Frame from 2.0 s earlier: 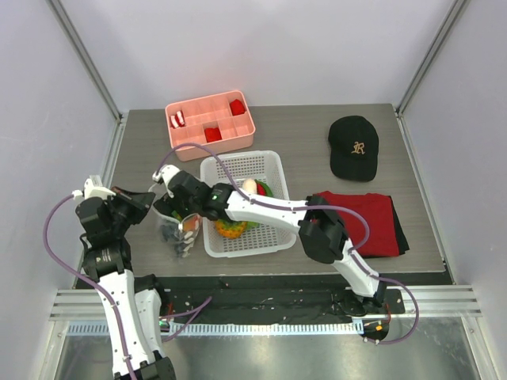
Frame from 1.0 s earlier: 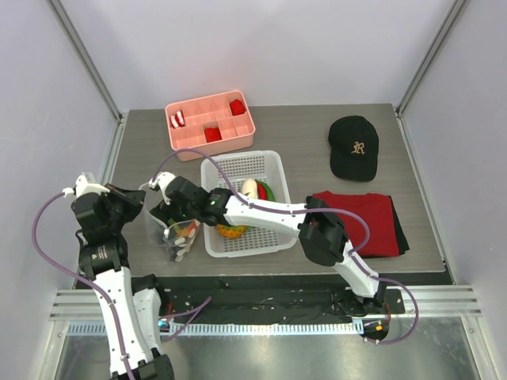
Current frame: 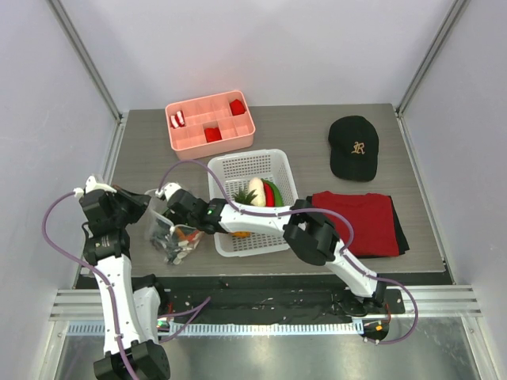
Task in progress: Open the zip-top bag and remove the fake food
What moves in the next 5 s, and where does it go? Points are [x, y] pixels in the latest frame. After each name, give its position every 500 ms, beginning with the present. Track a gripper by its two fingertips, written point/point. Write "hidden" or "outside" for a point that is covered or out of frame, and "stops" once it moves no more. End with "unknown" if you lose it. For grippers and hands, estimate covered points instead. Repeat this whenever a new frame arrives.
clear zip-top bag: [173, 230] [172, 230] [185, 220] [185, 204] [183, 200] [178, 198] [167, 205] [169, 206] [173, 207] [176, 208] [181, 209]
orange-red toy pepper: [185, 234] [186, 235] [183, 213] [172, 199] [166, 196] [192, 176] [255, 182] [272, 195] [274, 200] stops
dark toy grapes: [164, 241] [164, 244] [190, 237] [198, 220] [199, 220] [196, 221] [168, 234] [165, 235] [167, 230] [171, 226] [187, 238]
green toy pepper: [168, 223] [168, 224] [185, 223] hidden [184, 203] [180, 201] [166, 208] [168, 208] [175, 207] [183, 207] [186, 210]
robot's left gripper: [148, 196]/[148, 196] [148, 195]/[148, 195] [154, 193]/[154, 193] [153, 193]/[153, 193] [153, 195]/[153, 195] [149, 195]/[149, 195] [148, 185]/[148, 185] [160, 184]/[160, 184] [160, 184]/[160, 184] [161, 182]/[161, 182] [162, 187]/[162, 187]
robot's right gripper: [172, 237]/[191, 219] [173, 235]/[189, 220] [164, 213]/[183, 197] [161, 198]/[178, 187] [151, 189]/[166, 185] [178, 171]/[195, 160] [250, 172]/[271, 167] [255, 190]/[278, 184] [237, 175]/[262, 166] [174, 173]/[180, 171] [173, 198]/[182, 196]

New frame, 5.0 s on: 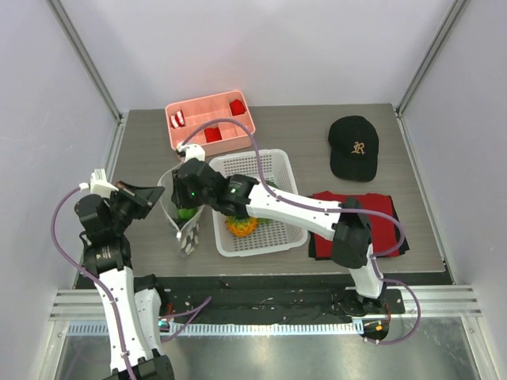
clear zip-top bag: [181, 208] [179, 217] [178, 223] [176, 226] [178, 222] [178, 221] [178, 218] [179, 217] [181, 216] [181, 219] [177, 219]
dark toy grapes: [187, 238] [183, 239] [180, 238] [175, 238] [174, 224] [170, 208] [201, 172] [248, 176] hidden [269, 179] [269, 179]
green toy pepper: [186, 210] hidden hidden hidden hidden [183, 218] [181, 215] [180, 215] [180, 215] [179, 218] [171, 213]
robot's left gripper: [162, 187]/[162, 187] [157, 192]/[157, 192] [154, 199]/[154, 199] [153, 204]/[153, 204] [154, 203]/[154, 203] [154, 202]/[154, 202] [154, 202]/[154, 202] [156, 197]/[156, 197] [158, 195]/[158, 195] [159, 195]/[159, 195] [153, 199]/[153, 199]
robot's right gripper: [174, 197]/[182, 195] [173, 217]/[189, 210] [174, 234]/[191, 221] [177, 236]/[187, 229] [178, 225]/[180, 224] [174, 206]/[176, 204] [213, 164]/[216, 163] [255, 165]/[273, 159] [212, 173]/[228, 165] [170, 207]/[180, 200] [168, 218]/[185, 201]

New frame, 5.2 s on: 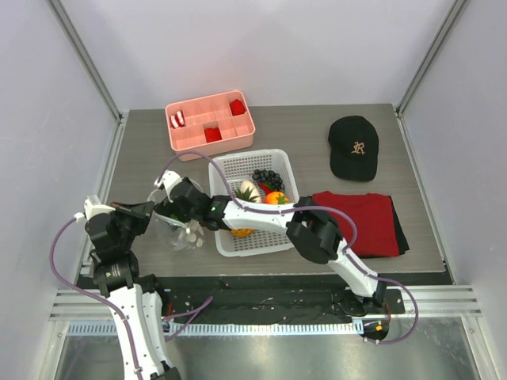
clear zip-top bag: [176, 218] [175, 218] [176, 214] [179, 209] [183, 205] [182, 203] [178, 205] [183, 214] [185, 218] [182, 219] [180, 219]
green toy pepper: [169, 211] [168, 207] [166, 202] [167, 196] [167, 191] [168, 193] [169, 200] [175, 209] [180, 212] [181, 211] [176, 209]
robot's left gripper: [152, 201]/[152, 201] [154, 206]/[154, 206] [153, 205]/[153, 205] [153, 201]/[158, 192] [150, 213]/[158, 193] [162, 201]/[162, 201] [152, 197]/[152, 197] [159, 216]/[159, 216] [162, 219]/[162, 219] [163, 222]/[163, 222] [144, 208]/[149, 198]
robot's right gripper: [167, 219]/[185, 201] [167, 223]/[183, 205] [176, 214]/[183, 206] [173, 209]/[182, 202] [173, 201]/[182, 197] [176, 206]/[184, 204] [175, 206]/[182, 204] [178, 223]/[187, 220] [174, 227]/[193, 215] [171, 223]/[189, 207] [175, 224]/[192, 208]

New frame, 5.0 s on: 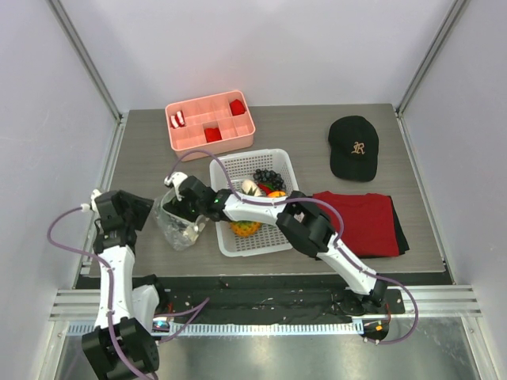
clear zip-top bag: [180, 219] [181, 219] [187, 222] [186, 221] [189, 207] [188, 203] [185, 201] [183, 197] [188, 192] [192, 187] [193, 187]
green toy pepper: [176, 209] [174, 209] [182, 214] [184, 213] [184, 203] [181, 198] [178, 195] [180, 191] [187, 184] [192, 178] [192, 178]
robot's left gripper: [146, 212]/[151, 200] [156, 199]/[156, 198] [173, 201]/[174, 201] [156, 200]/[167, 184] [159, 215]/[166, 202] [170, 213]/[174, 203] [159, 207]/[159, 207] [153, 207]/[153, 207] [165, 209]/[165, 209] [158, 214]/[165, 194] [163, 213]/[170, 193]
robot's right gripper: [175, 224]/[192, 208] [174, 227]/[191, 210] [174, 226]/[190, 210] [176, 221]/[188, 209] [178, 210]/[191, 203] [177, 208]/[189, 205] [178, 209]/[189, 205] [181, 195]/[192, 191] [191, 186]/[202, 180] stops

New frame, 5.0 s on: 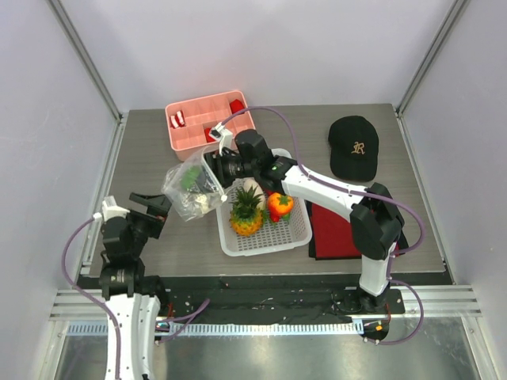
clear zip-top bag: [193, 187] [189, 194] [184, 210] [183, 214] [182, 215] [182, 213] [183, 211] [182, 217] [182, 221] [183, 221] [187, 219]
green toy pepper: [192, 178] [184, 187] [178, 206] [181, 207] [182, 208] [183, 208] [185, 207] [185, 211] [186, 213] [188, 216] [189, 220]
robot's left gripper: [165, 212]/[172, 193] [154, 212]/[161, 190] [159, 212]/[160, 211] [159, 216]/[159, 216] stops
robot's right gripper: [192, 189]/[203, 184] [184, 197]/[195, 191] [177, 216]/[190, 209] [173, 214]/[192, 202] [175, 223]/[191, 210] [178, 217]/[192, 205] [177, 215]/[192, 202] [173, 213]/[191, 198] [173, 215]/[191, 200] [177, 217]/[189, 206] [181, 219]/[194, 207]

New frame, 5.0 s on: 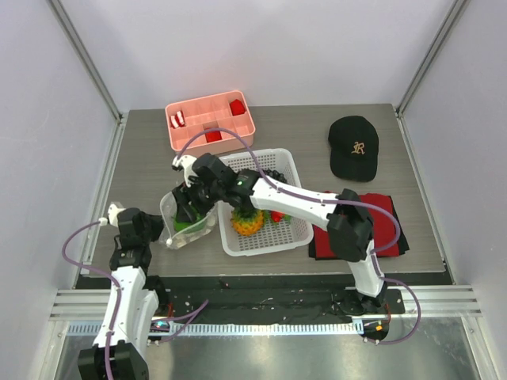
clear zip-top bag: [187, 218] [190, 212] [183, 227] [189, 225] [189, 226] [190, 225] [192, 211] [193, 209] [190, 210] [184, 208] [177, 213]
green toy pepper: [189, 220] [189, 211] [190, 223] [196, 219] [196, 219] [195, 216] [191, 205] [191, 202] [193, 197] [195, 193] [206, 188]
robot's left gripper: [162, 217]/[162, 217] [159, 215]/[159, 215] [155, 233]/[164, 210] [162, 235]/[167, 220] [164, 234]/[169, 219] [169, 235]/[173, 221] [166, 237]/[173, 216] [168, 230]/[174, 209] [176, 217]/[176, 200] [165, 210]/[165, 210] [161, 216]/[161, 216]
robot's right gripper: [180, 218]/[192, 206] [180, 208]/[191, 200] [179, 220]/[191, 214] [182, 220]/[201, 206] [187, 225]/[204, 209] [188, 230]/[202, 217] [181, 215]/[196, 201] [178, 213]/[194, 200] [179, 207]/[195, 201] [182, 203]/[197, 197] [211, 191]/[230, 181]

